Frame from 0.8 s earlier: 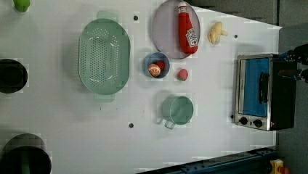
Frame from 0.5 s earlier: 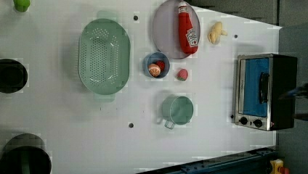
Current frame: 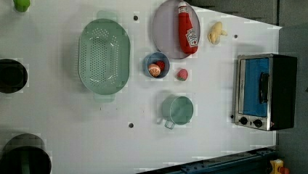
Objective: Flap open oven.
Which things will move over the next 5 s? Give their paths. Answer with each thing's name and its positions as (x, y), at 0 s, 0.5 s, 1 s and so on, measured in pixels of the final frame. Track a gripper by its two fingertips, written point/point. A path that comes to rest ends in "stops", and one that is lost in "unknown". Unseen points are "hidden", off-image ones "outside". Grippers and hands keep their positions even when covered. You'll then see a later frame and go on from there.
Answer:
blue oven door with black handle: (255, 87) (255, 87) (255, 87) (255, 87) (255, 87) (254, 87) (253, 87) (253, 87) (239, 86) (231, 86) (230, 86)
robot gripper: outside (285, 102)/(288, 105) (279, 102)/(282, 106) (275, 100)/(279, 103) (272, 93)/(276, 96) (267, 92)/(271, 93) (262, 90)/(266, 91) (257, 88)/(262, 89) (234, 87)/(240, 88) (221, 86)/(227, 87) (223, 78)/(228, 80)

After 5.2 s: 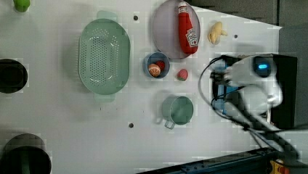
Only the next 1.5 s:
robot gripper: (225, 73)/(230, 75) (243, 62)/(247, 65) (269, 86)/(273, 90) (280, 93)/(282, 96)

